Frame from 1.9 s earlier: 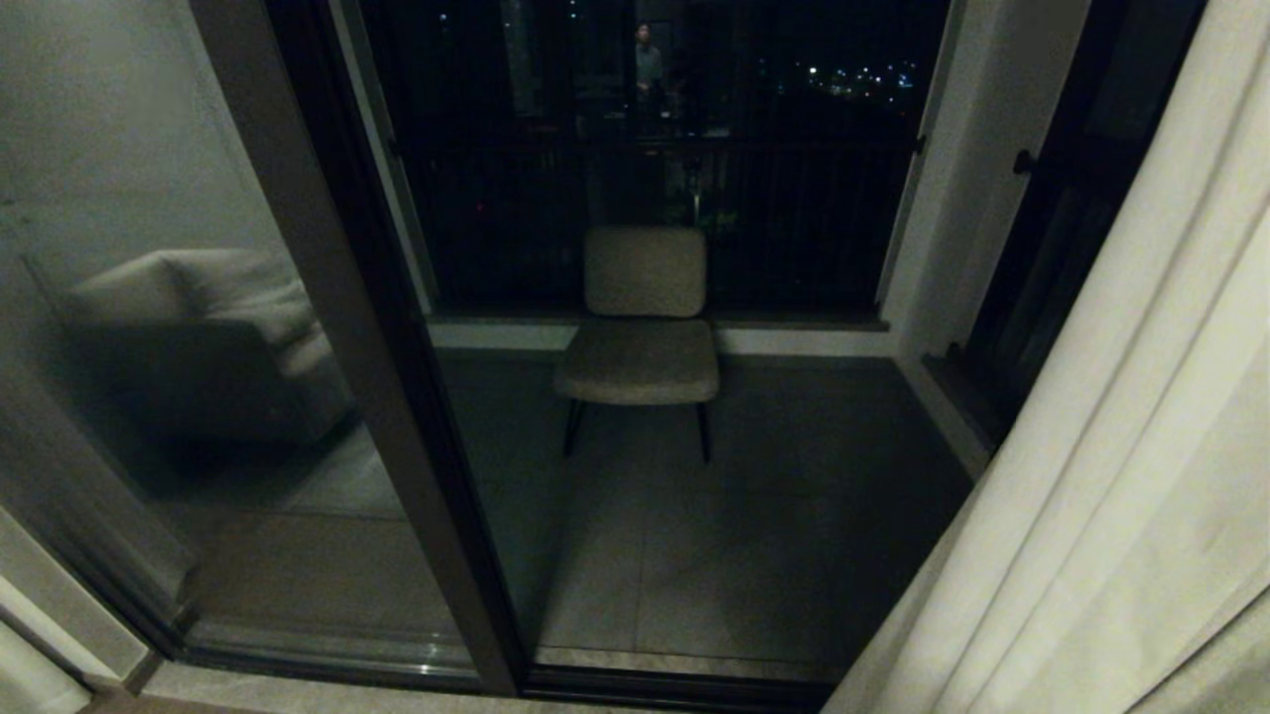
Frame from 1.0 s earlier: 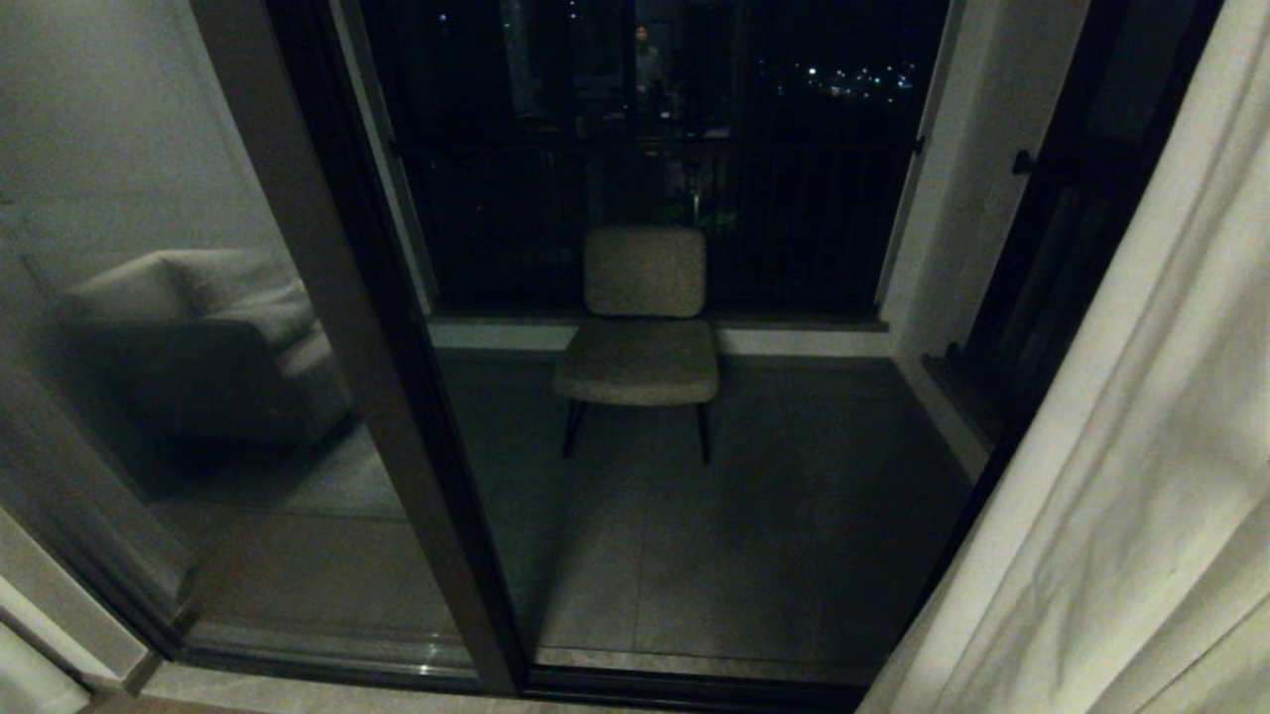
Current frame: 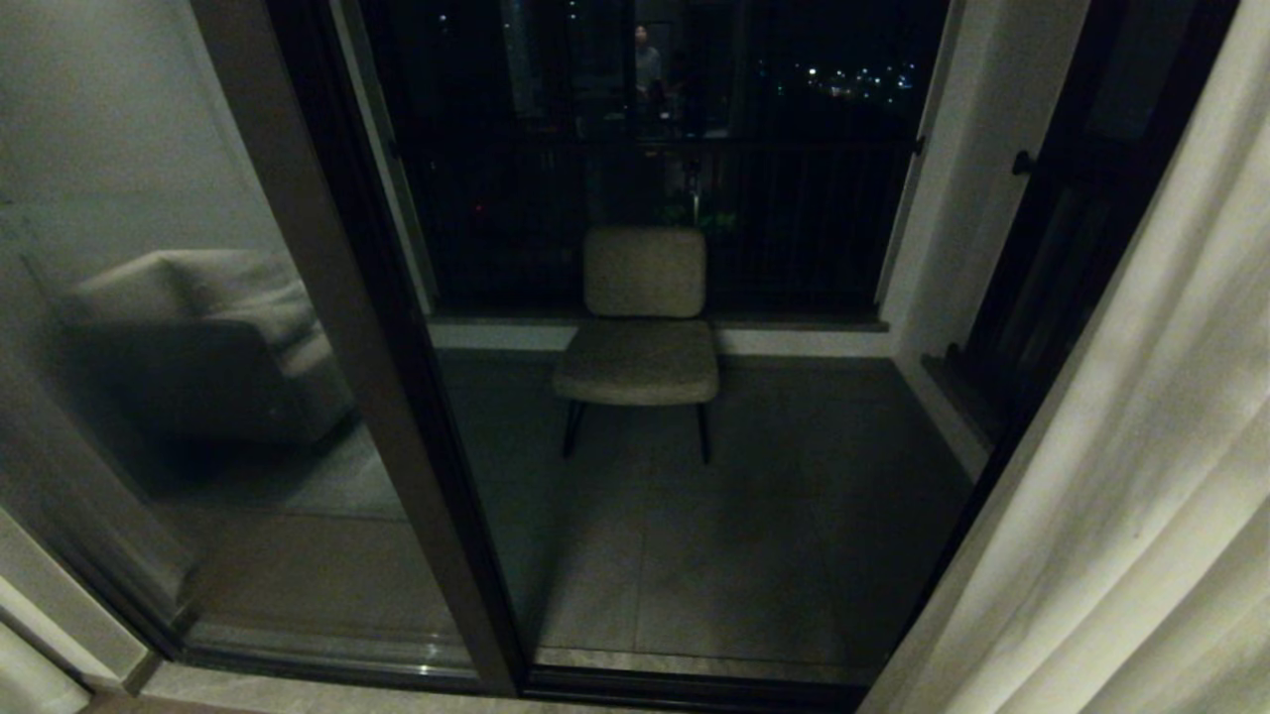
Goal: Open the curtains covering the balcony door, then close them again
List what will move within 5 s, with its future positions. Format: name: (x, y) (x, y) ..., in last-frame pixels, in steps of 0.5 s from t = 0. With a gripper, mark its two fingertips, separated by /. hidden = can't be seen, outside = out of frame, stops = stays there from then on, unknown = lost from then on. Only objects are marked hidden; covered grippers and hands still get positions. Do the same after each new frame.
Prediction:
white sheer curtain: (1151, 476) (1148, 473) (1145, 468) (1141, 465) (1143, 470) (1154, 484) (1162, 502) (1166, 503) (1165, 498) (1155, 482) (1144, 468)

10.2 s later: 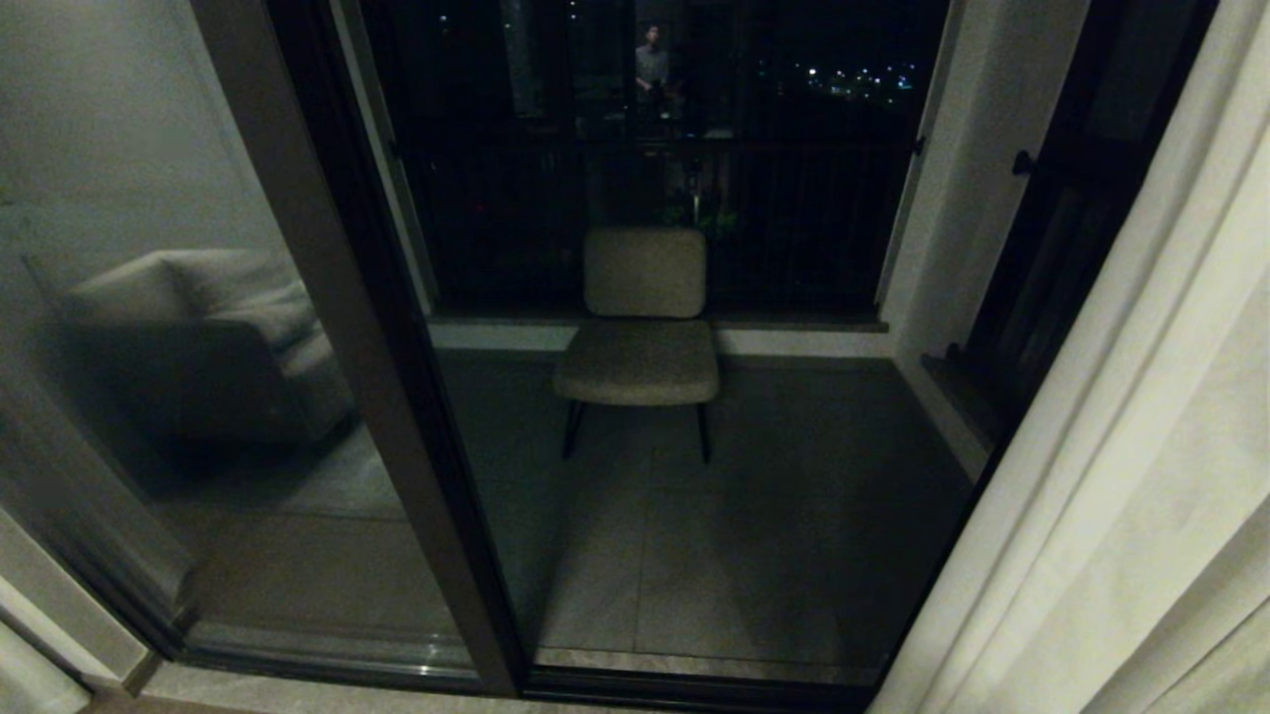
white sheer curtain: (1145, 464) (1132, 446) (1117, 449) (1118, 449) (1117, 444) stops
right gripper: outside (1228, 61)/(1250, 44) (1206, 84)/(1224, 64) (1188, 86)/(1206, 66) (1170, 87)/(1188, 67) (1162, 91)/(1180, 71) (1167, 93)/(1185, 73) (1167, 93)/(1185, 73) (1167, 93)/(1185, 73) (1158, 98)/(1176, 78) (1156, 101)/(1174, 81)

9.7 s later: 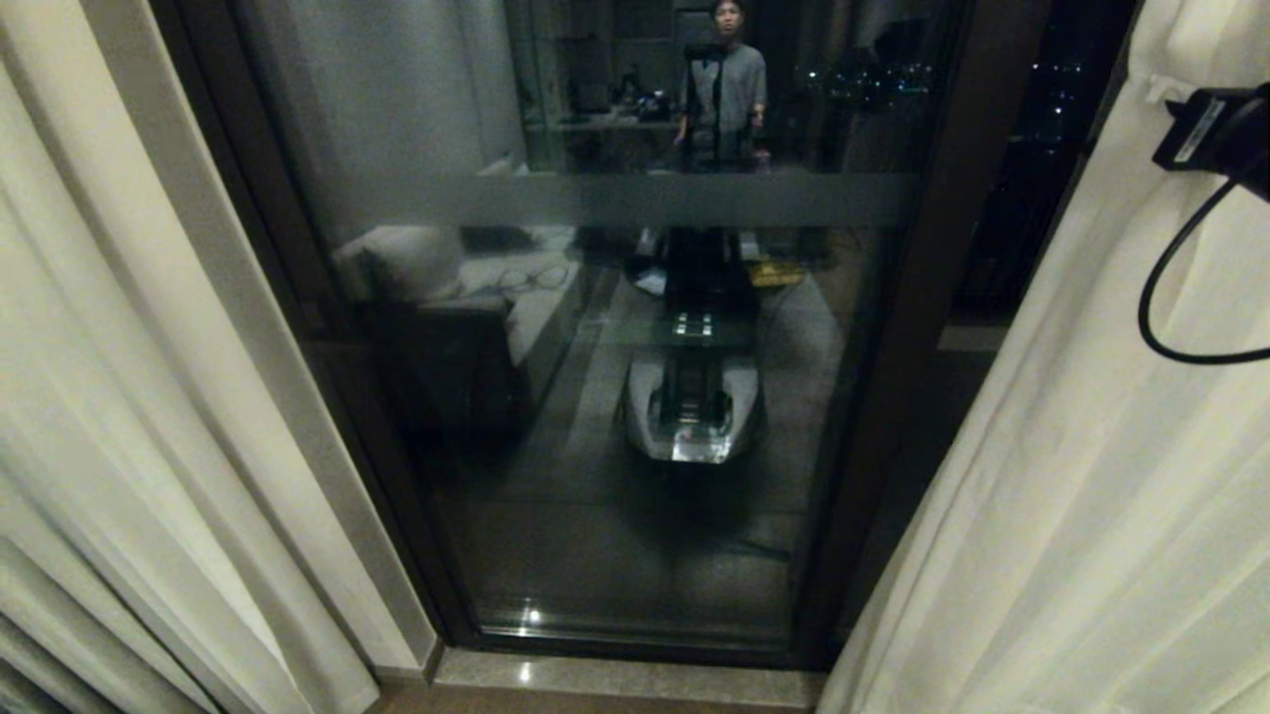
white sheer curtain: (1109, 436) (1104, 421) (1089, 415) (1078, 420) (1069, 405) (1060, 388) (1048, 384) (1053, 395) (1072, 403) (1091, 409) (1117, 423)
right gripper: (1141, 87)/(1159, 67) (1106, 84)/(1124, 64) (1074, 83)/(1091, 63) (1070, 78)/(1088, 58) (1019, 63)/(1037, 44) (965, 49)/(983, 29) (939, 55)/(956, 35) (984, 63)/(1002, 43) (1030, 69)/(1047, 50) (1048, 53)/(1058, 38) (1144, 25)/(1155, 15)

